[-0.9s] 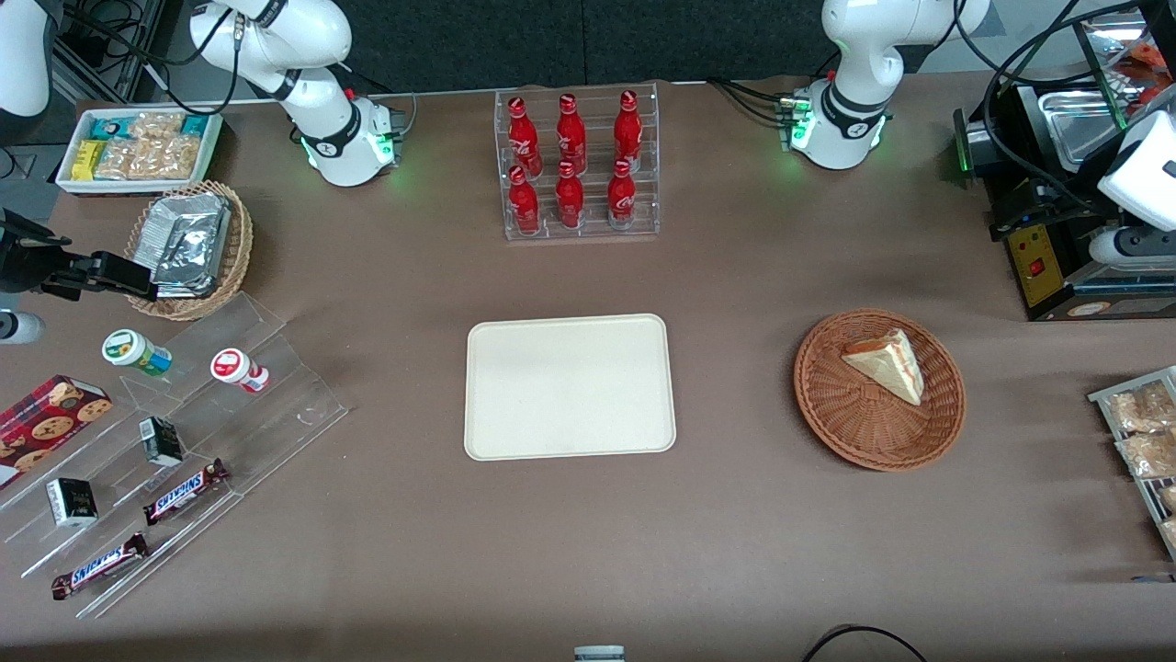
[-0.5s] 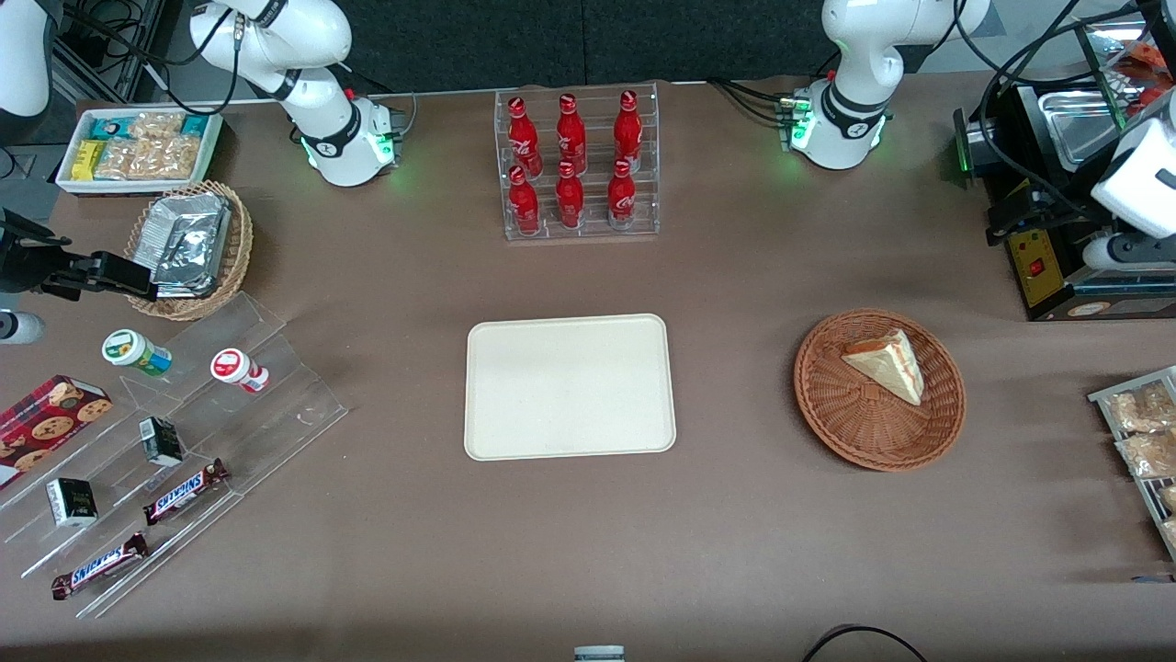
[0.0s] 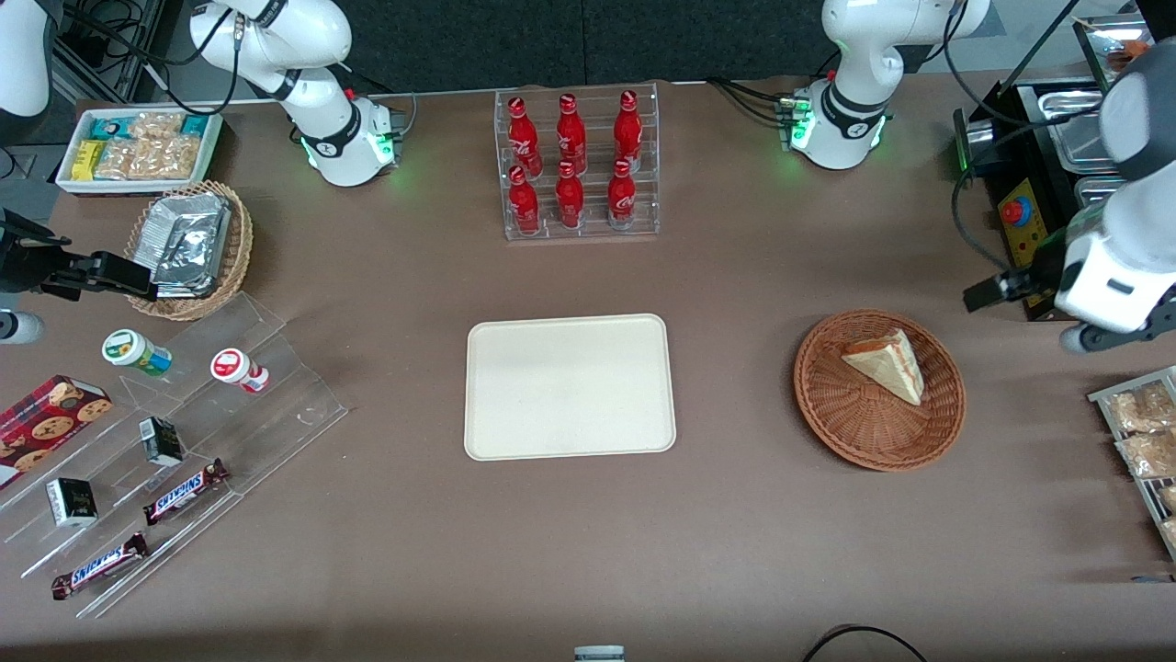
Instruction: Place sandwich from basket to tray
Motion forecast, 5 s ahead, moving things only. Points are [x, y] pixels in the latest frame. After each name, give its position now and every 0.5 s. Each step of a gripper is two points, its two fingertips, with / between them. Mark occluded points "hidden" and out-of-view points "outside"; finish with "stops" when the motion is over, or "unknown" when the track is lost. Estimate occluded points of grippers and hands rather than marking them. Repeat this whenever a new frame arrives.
triangular sandwich: [886, 364] [886, 364] [886, 364] [886, 364] [886, 364] [886, 364] [892, 360] [838, 348] [760, 349] [681, 357] [602, 365]
gripper: [969, 307]/[1032, 286] [936, 361]/[973, 318] [899, 373]/[922, 329] [892, 370]/[913, 327] [885, 367]/[904, 325] [883, 367]/[899, 331] [896, 356]/[902, 344] [855, 328]/[861, 321] [706, 322]/[714, 318] [620, 348]/[628, 346] [591, 347]/[599, 345]

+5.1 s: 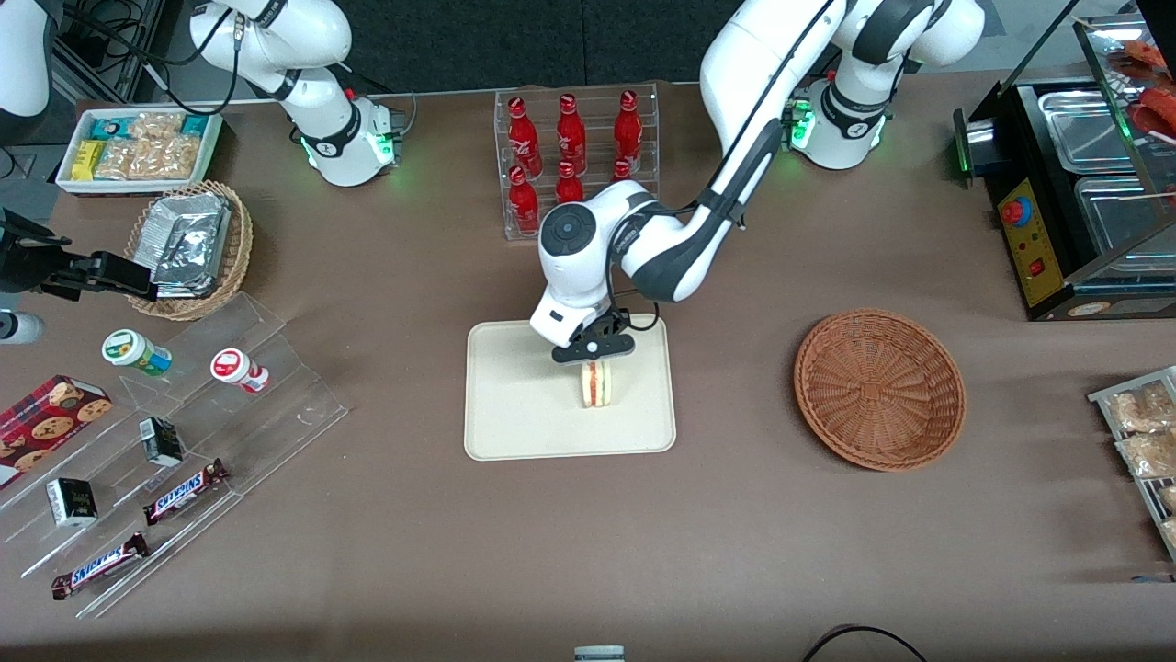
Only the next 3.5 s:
gripper: [591, 346]/[598, 345] [590, 346]/[597, 345] [578, 352]/[604, 349] [622, 361]/[679, 343] [750, 335]/[813, 308] [911, 276]/[983, 259] [977, 235]/[1050, 229] [997, 224]/[1070, 218]

